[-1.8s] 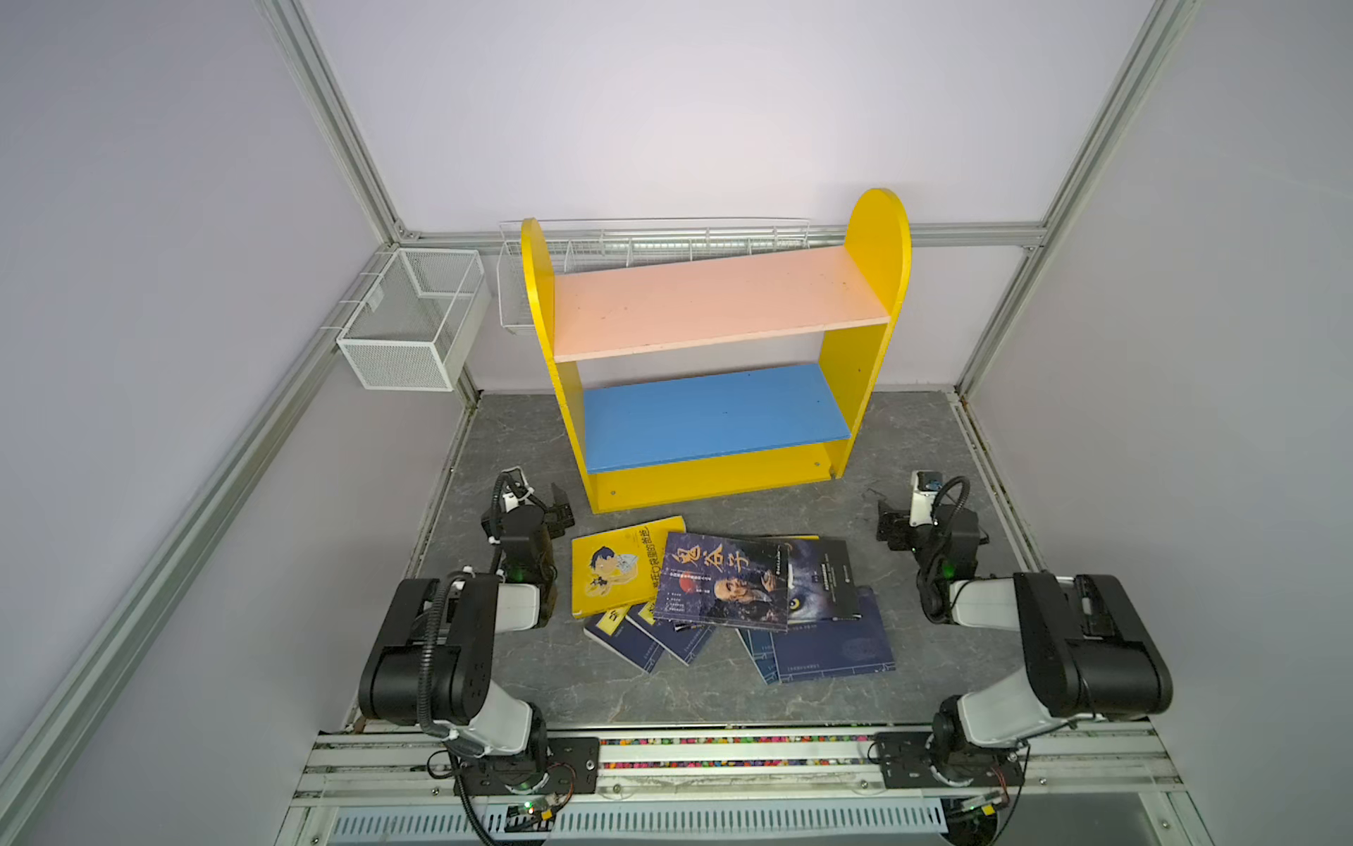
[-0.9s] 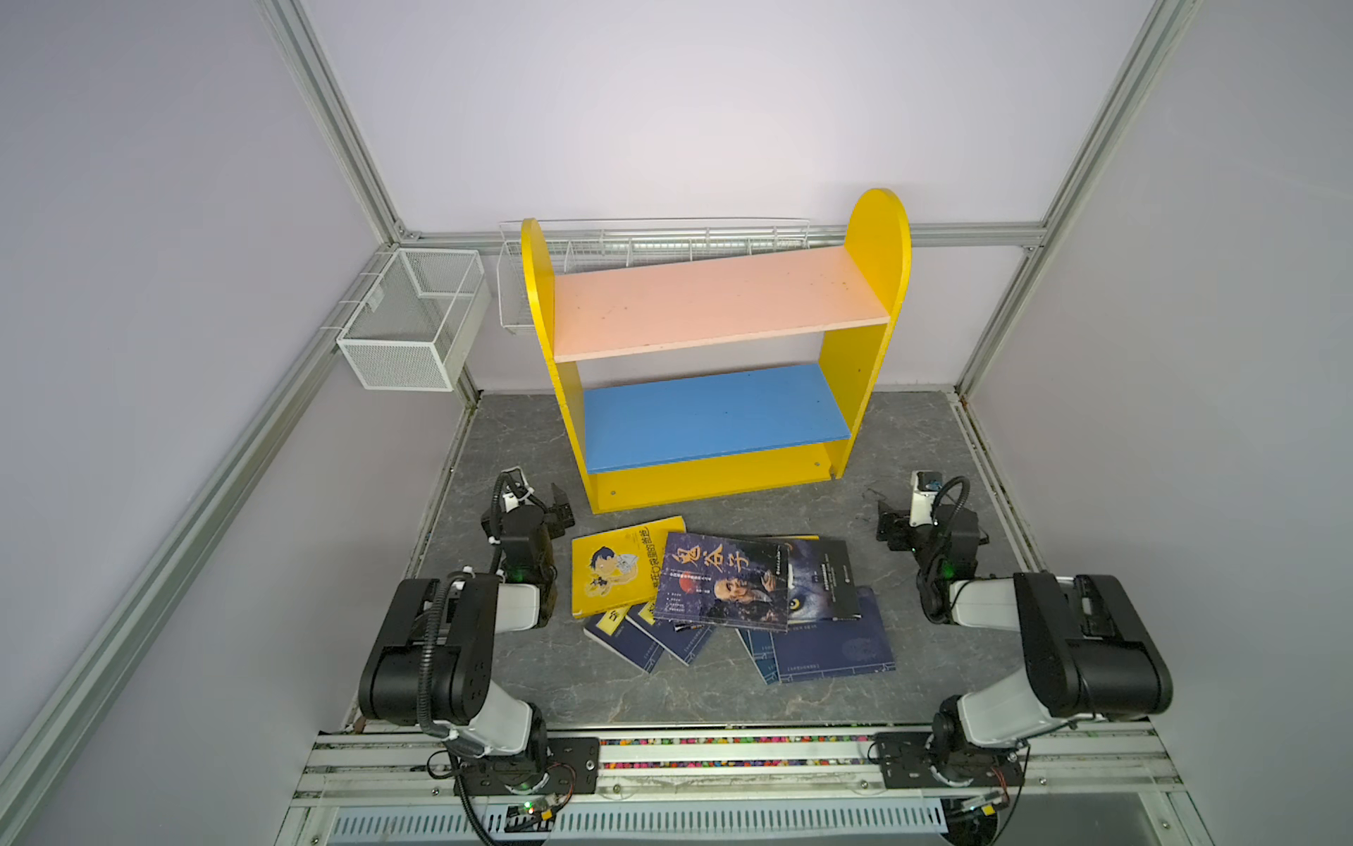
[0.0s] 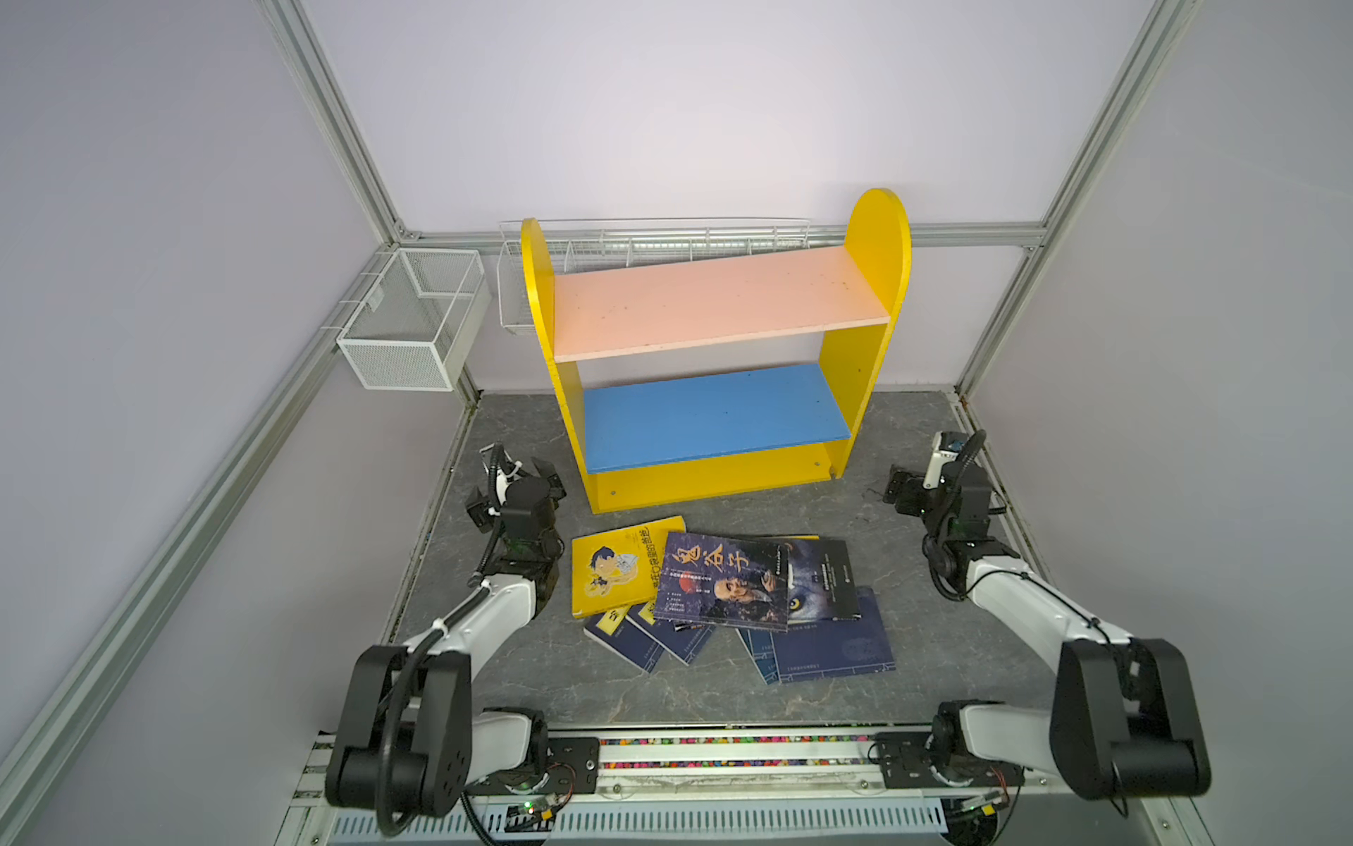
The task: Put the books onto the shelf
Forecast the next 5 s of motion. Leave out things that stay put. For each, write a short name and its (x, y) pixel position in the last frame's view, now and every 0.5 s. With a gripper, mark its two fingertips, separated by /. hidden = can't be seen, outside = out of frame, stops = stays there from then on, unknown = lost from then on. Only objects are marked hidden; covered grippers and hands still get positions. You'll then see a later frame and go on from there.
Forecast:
purple portrait book: (721, 580) (721, 580) (721, 582) (720, 583) (720, 577) (717, 565) (716, 547) (712, 450) (675, 435) (645, 425) (642, 426)
robot's left gripper: (477, 488)/(532, 463) (547, 540)/(600, 512) (641, 566)/(691, 567) (660, 587)/(692, 588) (660, 589)/(679, 589) (664, 587)/(682, 588) (635, 566)/(674, 562) (534, 598)/(569, 558) (524, 623)/(556, 579) stops
robot's right gripper: (893, 468)/(942, 477) (821, 514)/(867, 518) (767, 594)/(807, 589) (758, 609)/(786, 606) (753, 585)/(774, 584) (756, 554)/(767, 554) (755, 541)/(759, 541) (756, 453)/(760, 454) (716, 423)/(720, 426) (691, 422)/(694, 424) (685, 419)/(689, 422)

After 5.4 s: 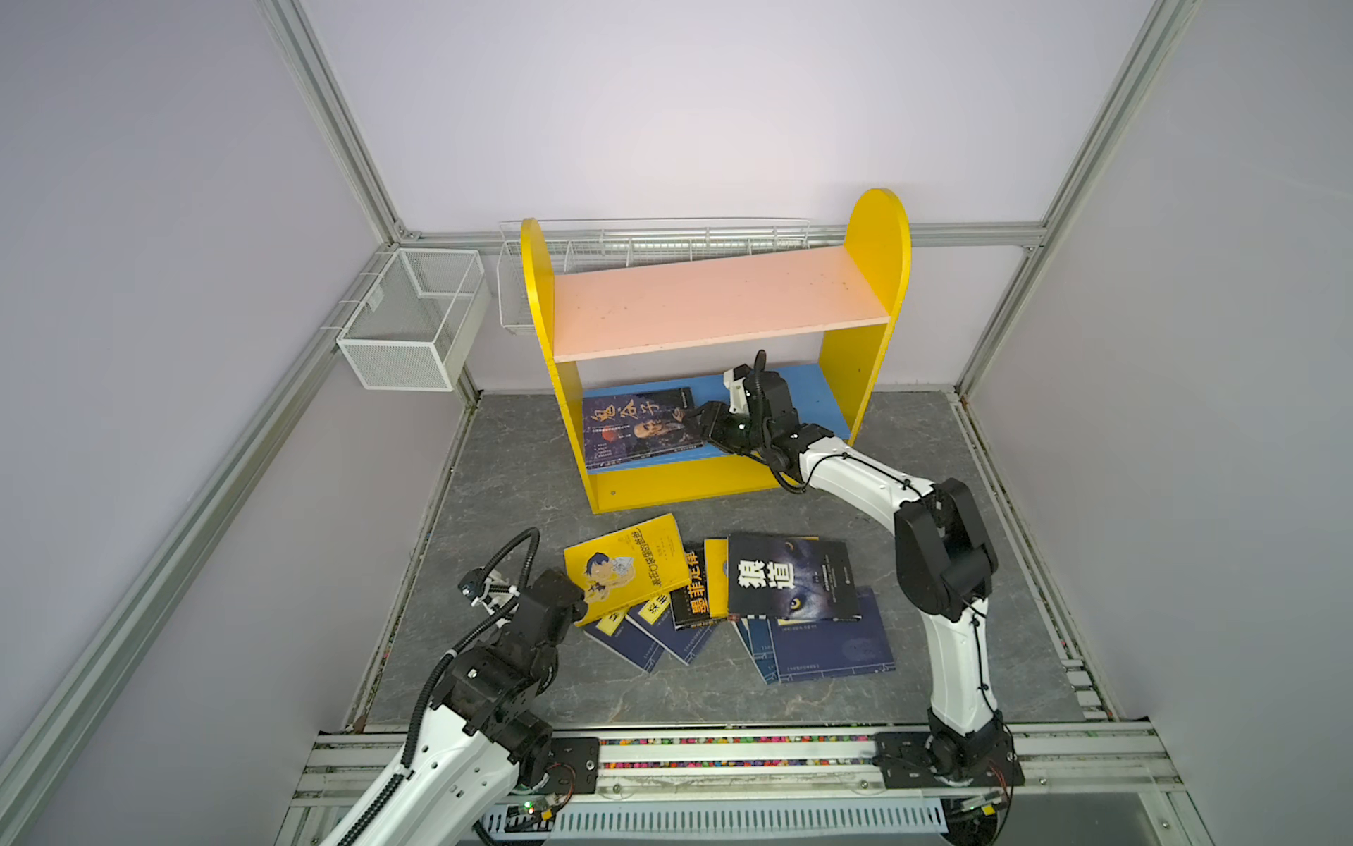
black wolf book: (793, 577) (793, 577) (793, 577) (793, 578) (797, 580) (793, 569) (797, 563) (786, 523) (731, 446) (696, 434) (661, 422)
robot's left gripper: (524, 615)/(560, 572) (532, 608)/(569, 567) (611, 567)/(660, 557) (715, 558)/(755, 576) (731, 567)/(751, 576) (733, 566)/(743, 570) (741, 568)/(746, 570) (673, 554)/(709, 559) (565, 569)/(600, 541) (529, 617)/(558, 579) (528, 622)/(558, 584)
robot's right gripper: (682, 419)/(697, 427) (693, 437)/(727, 436) (759, 509)/(795, 503) (835, 594)/(869, 607) (839, 598)/(856, 609) (840, 568)/(851, 577) (843, 560)/(847, 565) (845, 531)/(850, 535) (776, 449)/(779, 450) (706, 405)/(709, 408) (677, 409)/(681, 412)

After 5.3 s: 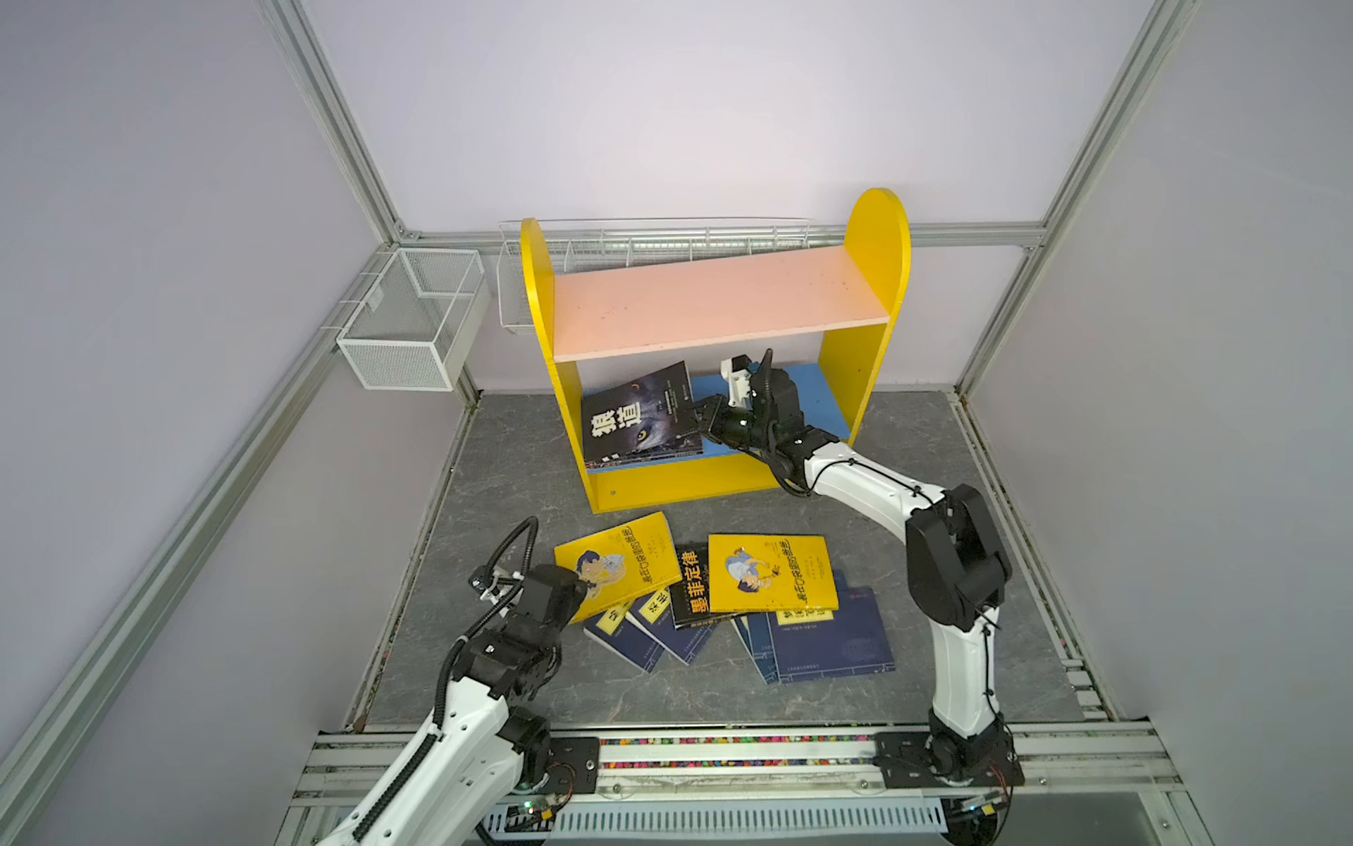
robot's left gripper: (530, 618)/(560, 581) (531, 616)/(563, 579) (540, 608)/(574, 574) (543, 604)/(578, 571) (543, 603)/(578, 571) (543, 604)/(578, 572) (544, 604)/(578, 573) (544, 604)/(578, 573) (544, 604)/(578, 572) (588, 573)/(630, 559) (691, 561)/(732, 575)
robot's right gripper: (678, 411)/(682, 413) (660, 423)/(692, 428) (670, 445)/(709, 435) (679, 464)/(713, 447) (676, 467)/(708, 449) (675, 462)/(704, 444) (675, 459)/(701, 443) (674, 456)/(701, 442) (670, 455)/(700, 442) (727, 463)/(767, 452) (810, 598)/(850, 600)

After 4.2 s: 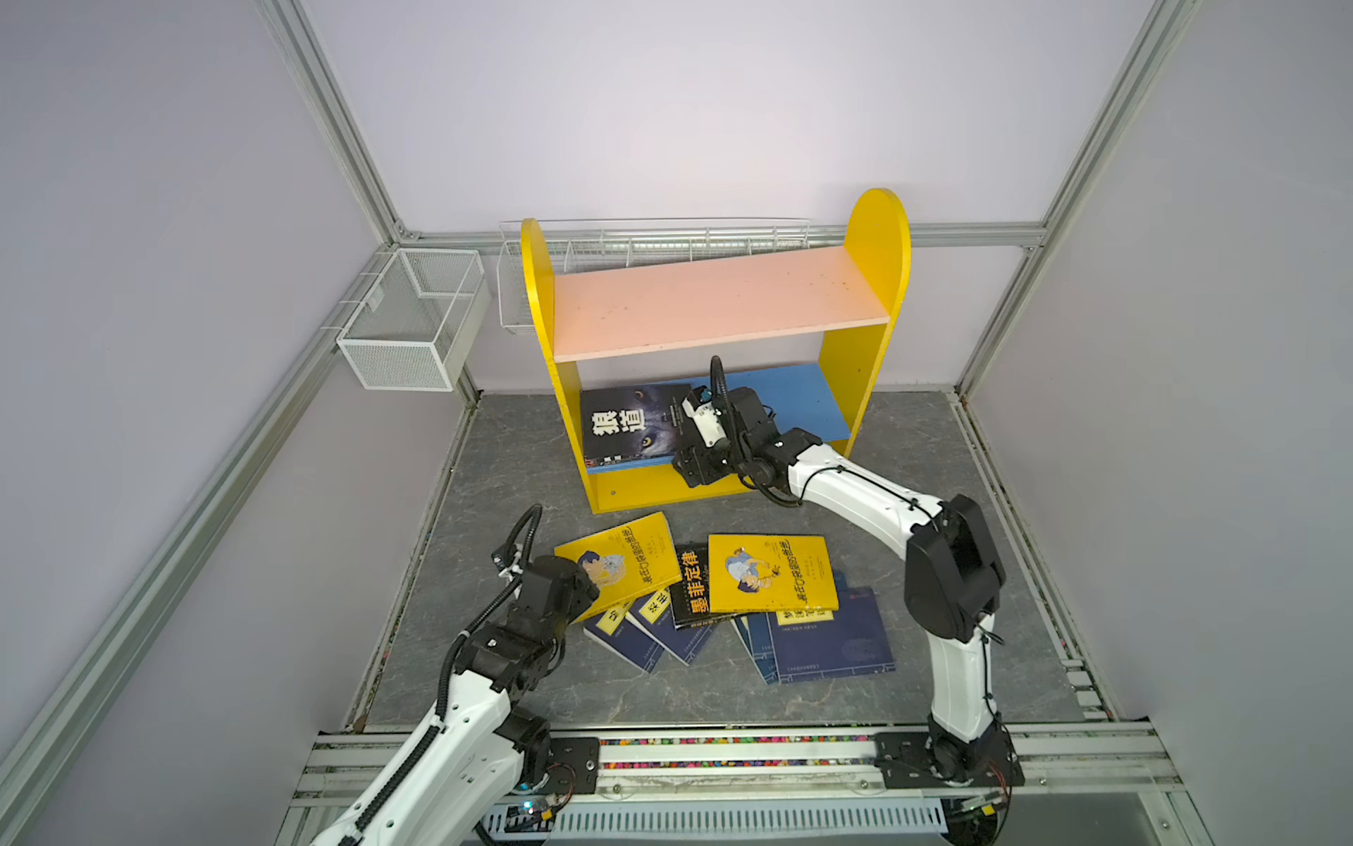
yellow cartoon book: (769, 573) (769, 573) (769, 573) (769, 571) (767, 563) (768, 551) (738, 488) (700, 417) (672, 400) (656, 404) (640, 408)
robot's left gripper: (545, 601)/(581, 571) (641, 560)/(685, 560) (696, 568)/(734, 582) (712, 563)/(736, 571) (713, 561)/(737, 570) (692, 554)/(737, 567) (562, 556)/(602, 523) (534, 622)/(566, 578) stops
robot's right gripper: (673, 462)/(708, 447) (772, 509)/(812, 506) (810, 603)/(846, 608) (811, 591)/(830, 596) (808, 558)/(819, 561) (813, 549)/(818, 551) (814, 478)/(818, 479) (747, 422)/(751, 423) (717, 404)/(720, 406) (693, 404)/(696, 406) (689, 410)/(692, 412)

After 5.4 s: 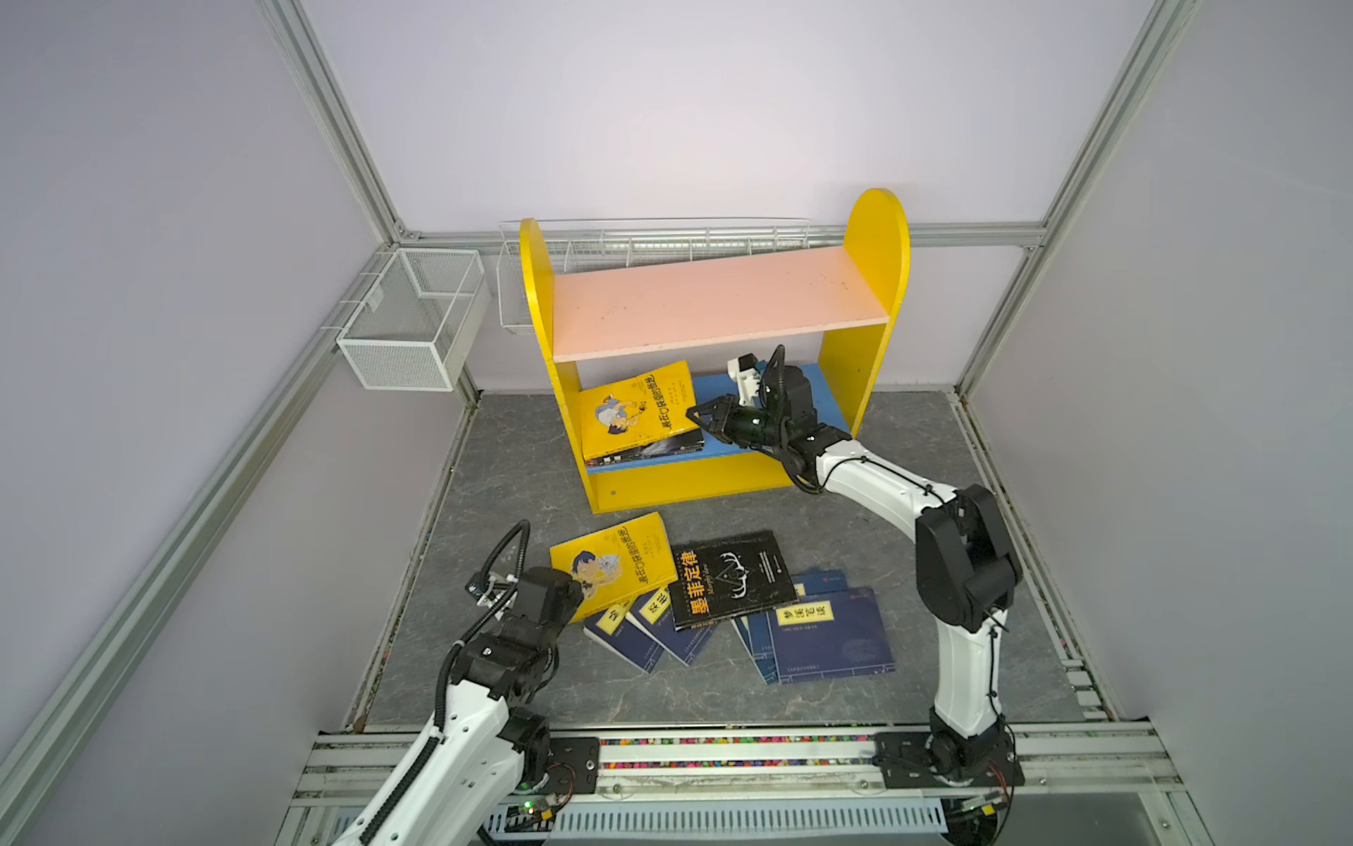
robot's left gripper: (527, 628)/(560, 584) (527, 626)/(560, 582) (527, 626)/(560, 582) (527, 626)/(561, 582) (527, 626)/(560, 583) (527, 626)/(561, 583) (526, 630)/(562, 586) (542, 623)/(575, 586) (557, 604)/(584, 579) (560, 602)/(579, 585) (568, 599)/(586, 584)
robot's right gripper: (685, 413)/(689, 415) (675, 425)/(701, 430) (679, 439)/(712, 436) (684, 455)/(713, 445) (681, 454)/(703, 442) (685, 452)/(702, 442) (695, 464)/(725, 449) (671, 526)/(695, 507) (660, 579)/(683, 567) (655, 568)/(672, 563) (645, 546)/(658, 543)

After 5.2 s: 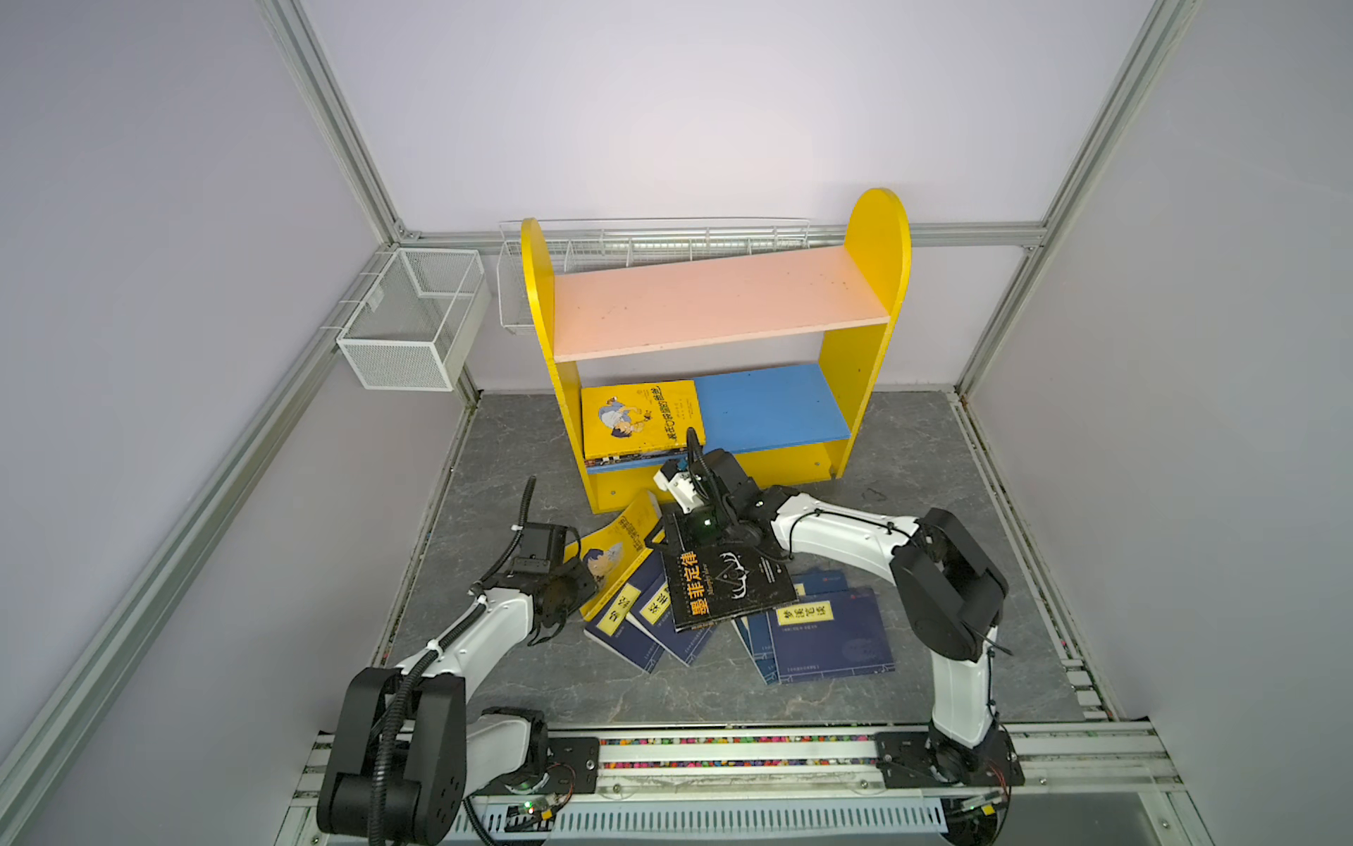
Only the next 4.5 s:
yellow cartoon book: (615, 552) (626, 530) (636, 508) (658, 431) (656, 398) (650, 398) (644, 404) stops
robot's left gripper: (576, 599)/(594, 584) (572, 600)/(601, 576) (548, 583)/(578, 550) (551, 594)/(581, 560) stops
robot's right gripper: (645, 544)/(655, 541) (645, 539)/(651, 538) (678, 524)/(682, 521) (709, 447)/(713, 447) (698, 410)/(701, 412) (679, 414)/(682, 417) (670, 409)/(674, 412) (669, 414)/(696, 421) (683, 445)/(716, 439) (701, 468)/(732, 445)

